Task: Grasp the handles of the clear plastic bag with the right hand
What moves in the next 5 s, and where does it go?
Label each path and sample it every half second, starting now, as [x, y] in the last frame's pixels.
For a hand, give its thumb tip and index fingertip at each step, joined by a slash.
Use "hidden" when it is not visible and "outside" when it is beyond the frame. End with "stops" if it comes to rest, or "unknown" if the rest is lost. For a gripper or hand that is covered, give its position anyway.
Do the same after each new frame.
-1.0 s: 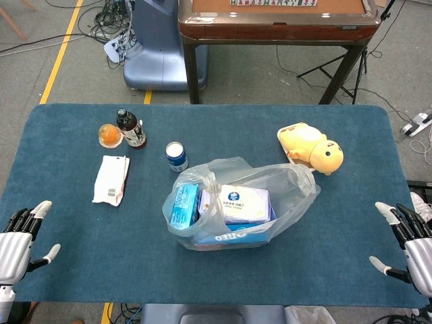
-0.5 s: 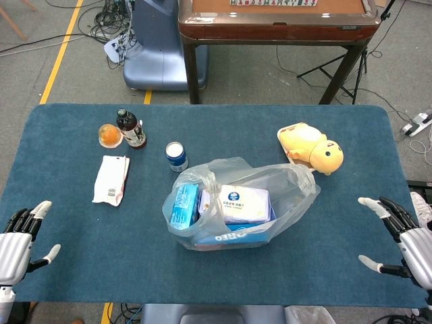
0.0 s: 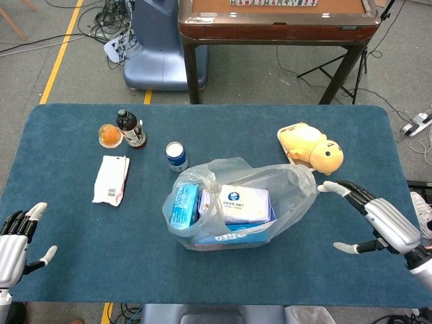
clear plastic bag of groceries: [236, 205] [234, 205] [227, 203] [221, 203] [216, 206] [214, 204] [213, 203] [215, 204] [215, 204] [215, 200] [223, 192]
left robot hand: [55, 247]/[45, 204] [53, 247]/[42, 204] [51, 247]/[40, 204] [50, 247]/[39, 203] [48, 247]/[37, 204] [49, 247]/[38, 204] [49, 248]/[38, 205] stops
right robot hand: [334, 244]/[325, 184] [304, 245]/[282, 186] [271, 249]/[244, 192] [248, 252]/[216, 194] [237, 252]/[205, 191] [230, 248]/[198, 182] [223, 238]/[189, 176] [227, 211]/[200, 201] [217, 217]/[198, 210] [220, 204]/[217, 204] [230, 179]/[236, 184]

